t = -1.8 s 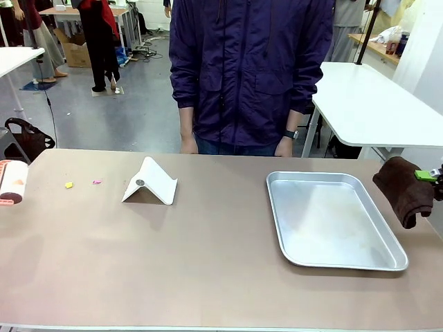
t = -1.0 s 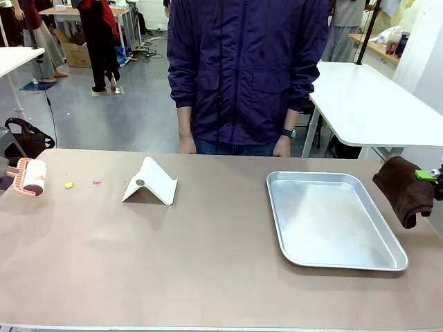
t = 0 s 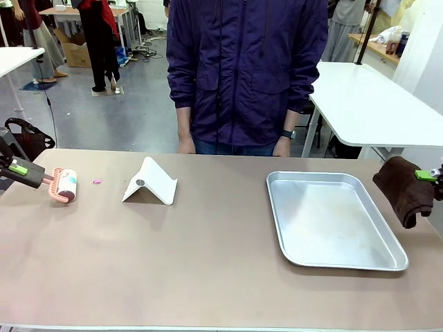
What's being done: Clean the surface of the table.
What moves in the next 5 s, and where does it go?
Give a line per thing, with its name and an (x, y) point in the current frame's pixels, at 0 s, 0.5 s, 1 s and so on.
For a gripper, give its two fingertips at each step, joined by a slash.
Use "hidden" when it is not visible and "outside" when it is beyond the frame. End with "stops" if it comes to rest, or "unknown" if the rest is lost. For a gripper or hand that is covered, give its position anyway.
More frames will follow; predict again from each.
pink lint roller with black handle: (44, 180) (63, 177) (82, 174) (84, 169) (45, 172) (15, 214) (11, 223) (12, 223) (12, 223) (25, 187) (58, 147)
brown folded towel: (405, 190) (405, 190) (405, 190) (405, 190) (405, 190) (405, 190) (405, 190) (405, 190) (405, 190) (388, 172) (343, 159)
yellow paper scrap: hidden hidden hidden hidden (78, 168) (44, 204) (38, 211) (39, 211) (39, 211) (60, 182) (80, 154)
robot's left gripper: (25, 174)/(20, 179) (56, 170)/(52, 175) (82, 168)/(78, 172) (72, 164)/(67, 168) (18, 168)/(15, 173) outside outside outside outside outside (26, 117)/(22, 123)
robot's right gripper: (413, 179)/(415, 176) (413, 179)/(415, 176) (413, 179)/(415, 176) (413, 179)/(415, 176) (413, 179)/(415, 176) (413, 179)/(415, 176) (413, 179)/(415, 176) (413, 179)/(415, 176) (413, 179)/(415, 176) (412, 169)/(414, 166) (343, 128)/(345, 125)

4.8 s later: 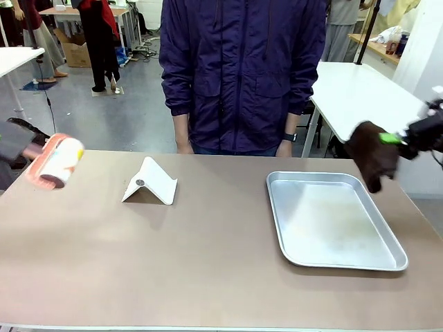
pink lint roller with black handle: (38, 152) (88, 139) (135, 134) (159, 160) (161, 165) (159, 169) (159, 171) (160, 172) stops
brown folded towel: (372, 154) (300, 165) (241, 177) (236, 193) (236, 196) (231, 193) (224, 196) (227, 202) (231, 206) (233, 209) (232, 210)
robot's left gripper: outside (71, 106)/(66, 111) (125, 124)/(118, 127) (151, 149)/(144, 153) (151, 152)/(145, 155) (151, 159)/(144, 161) (152, 160)/(146, 163) (155, 162)/(148, 164) (155, 162)/(149, 164) (154, 163)/(148, 165) (152, 162)/(145, 165)
robot's right gripper: (379, 143)/(380, 140) (289, 134)/(289, 131) (239, 166)/(238, 163) (235, 185)/(234, 183) (235, 187)/(234, 185) (227, 181)/(226, 179) (221, 184)/(219, 181) (227, 189)/(225, 187) (233, 197)/(231, 195) (237, 202)/(235, 200) (234, 203)/(232, 202)

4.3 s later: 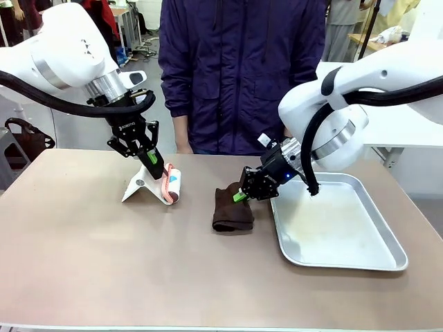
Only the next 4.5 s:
robot's left gripper: (155, 163)/(149, 165) (152, 162)/(145, 164) (152, 164)/(145, 166) (160, 158)/(133, 167) (153, 156)/(129, 164) (141, 147)/(111, 160) (115, 151)/(89, 171) (64, 156)/(58, 181) (12, 151)/(34, 179) (16, 155)/(38, 182)
robot's right gripper: (237, 202)/(235, 200) (235, 203)/(233, 201) (234, 204)/(232, 203) (244, 210)/(227, 198) (247, 212)/(225, 197) (251, 211)/(228, 198) (261, 195)/(242, 177) (302, 187)/(307, 154) (356, 181)/(373, 147) (356, 183)/(372, 150)

